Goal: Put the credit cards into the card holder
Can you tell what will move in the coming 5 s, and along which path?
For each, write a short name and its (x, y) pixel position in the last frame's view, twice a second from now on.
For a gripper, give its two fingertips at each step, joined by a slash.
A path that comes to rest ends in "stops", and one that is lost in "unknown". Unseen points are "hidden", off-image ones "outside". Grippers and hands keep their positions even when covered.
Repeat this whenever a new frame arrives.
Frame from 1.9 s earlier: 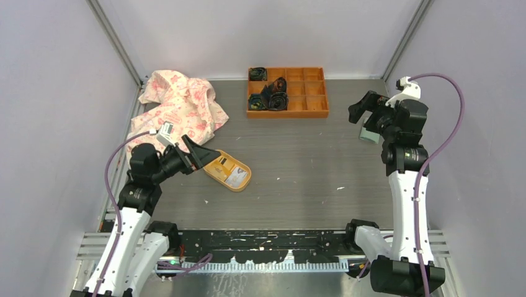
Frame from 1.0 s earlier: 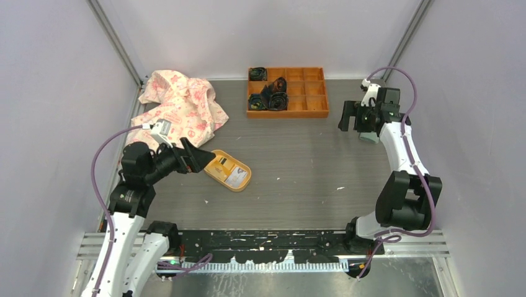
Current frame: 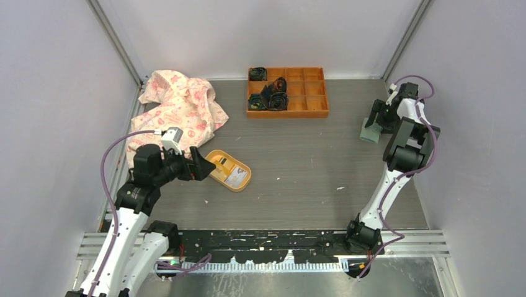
green card holder: (371, 131) (336, 146) (291, 175) (289, 177) (288, 178) (288, 178) (288, 178) (286, 179) (284, 181) (280, 182) (285, 182)
robot's left gripper: (197, 163)/(215, 165) (197, 163)/(216, 165) (210, 166)/(223, 169) (246, 190)/(254, 196) (261, 185)/(264, 186) (278, 178)/(279, 178) (278, 178)/(280, 179) (274, 183)/(284, 186) (269, 181)/(283, 186) (261, 185)/(274, 187) (267, 187)/(272, 188)
robot's right gripper: (365, 127)/(380, 132) (336, 142)/(347, 142) (293, 168)/(303, 159) (302, 180)/(293, 166) (295, 180)/(286, 169) (291, 175)/(289, 173) (291, 174)/(290, 174) (287, 170)/(287, 169) (286, 170)/(286, 169) (287, 170)/(287, 170) (292, 170)/(292, 170)

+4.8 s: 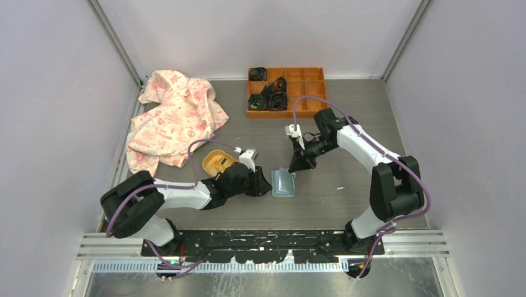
green card holder: (284, 182) (288, 182) (292, 181) stops
robot's left gripper: (266, 185)/(272, 186) (269, 184)/(275, 186) (255, 178)/(272, 184) (265, 180)/(270, 182) (276, 182)/(282, 183) (278, 183)/(285, 184) (280, 184)/(287, 184) (280, 181)/(287, 181) (282, 183)/(289, 183) (289, 182)/(296, 182) (298, 178)/(305, 178)
robot's right gripper: (289, 170)/(289, 170) (307, 176)/(308, 172) (308, 165)/(317, 146) (295, 178)/(296, 174) (305, 177)/(305, 177) (305, 177)/(305, 176) (306, 178)/(306, 177) (306, 178)/(306, 177) (306, 178)/(306, 177) (304, 179)/(305, 178) (312, 163)/(313, 162)

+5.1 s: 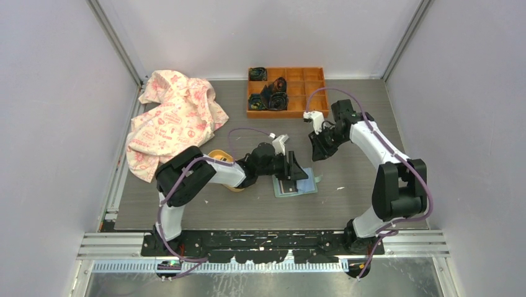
robot's left gripper: (301, 176)/(308, 176) (312, 174)/(318, 174) (320, 164)/(326, 164) (278, 145)/(281, 146) (262, 171)/(263, 172) (234, 167)/(242, 170) (223, 178)/(236, 180) (210, 162)/(224, 161) (208, 152)/(218, 153) (222, 159)/(234, 168) (224, 156)/(237, 166)
robot's right gripper: (313, 160)/(315, 158) (312, 154)/(314, 153) (309, 161)/(310, 158) (309, 171)/(309, 167) (302, 182)/(302, 179) (311, 181)/(312, 179) (304, 162)/(317, 143) (281, 165)/(290, 153) (274, 162)/(281, 154) (270, 167)/(277, 159) (271, 168)/(279, 160)

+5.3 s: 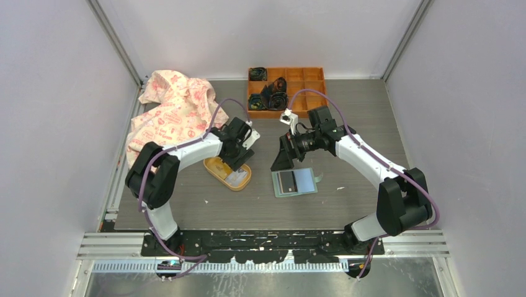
oval orange tray: (228, 171) (228, 170) (228, 170) (227, 169) (226, 168) (225, 167) (224, 166) (222, 164) (220, 163) stops
robot's left gripper: (225, 156)/(236, 168) (225, 156)/(231, 163) (223, 153)/(229, 159) (225, 162)/(234, 171) (222, 161)/(229, 169) (220, 157)/(225, 163) (218, 154)/(221, 157) (215, 151)/(217, 154) (212, 152)/(213, 153) (210, 149)/(211, 150) (212, 150)/(216, 154)

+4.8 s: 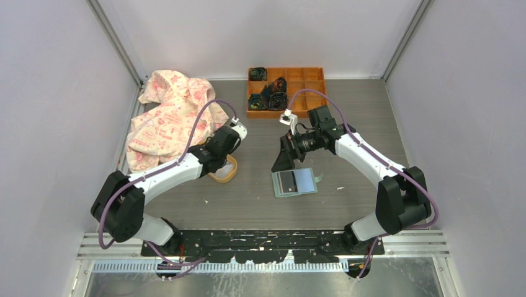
orange credit card with black stripe: hidden hidden hidden hidden hidden hidden hidden (250, 169) (265, 176) (275, 173) (284, 166)
robot's left gripper: (211, 146)/(212, 147) (209, 154)/(218, 163) (208, 154)/(218, 163) (206, 154)/(214, 160) (203, 149)/(208, 153) (200, 148)/(203, 151) (202, 147)/(202, 148) (235, 155)/(236, 155) (263, 175)/(263, 176) (272, 176)/(273, 176) (286, 166)/(286, 167)
robot's right gripper: (272, 170)/(279, 161) (272, 170)/(279, 162) (272, 170)/(279, 162) (272, 170)/(279, 162) (272, 171)/(279, 162) (272, 171)/(279, 162) (272, 171)/(279, 162) (282, 176)/(287, 158) (279, 190)/(277, 175) (282, 183)/(282, 167) (288, 177)/(289, 164)

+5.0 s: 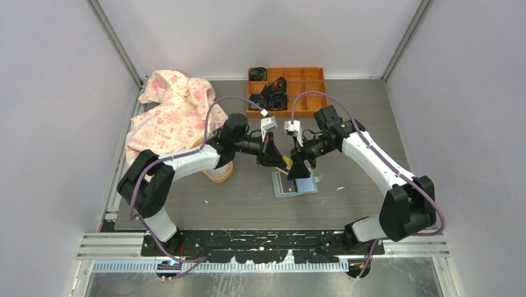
orange credit card with black stripe: (285, 165) (293, 171) (299, 173) (303, 173) (306, 172) (308, 169) (304, 162) (298, 156) (283, 156) (280, 161) (275, 171)
robot's left gripper: (287, 165)/(287, 165) (292, 169)/(292, 170) (296, 171)/(296, 171) (300, 170)/(300, 170) (291, 161)/(299, 171) (277, 155)/(291, 166) (283, 152)/(294, 159) (270, 157)/(280, 164) (275, 158)/(279, 161) (278, 160)/(278, 160) (275, 171)/(275, 171)
robot's right gripper: (288, 177)/(289, 164) (300, 171)/(300, 171) (303, 172)/(303, 172) (307, 171)/(307, 171) (307, 170)/(307, 170) (315, 168)/(315, 168) (313, 164)/(313, 164) (304, 155)/(304, 155) (288, 157)/(289, 157) (285, 161)/(285, 161) (301, 177)/(306, 158)

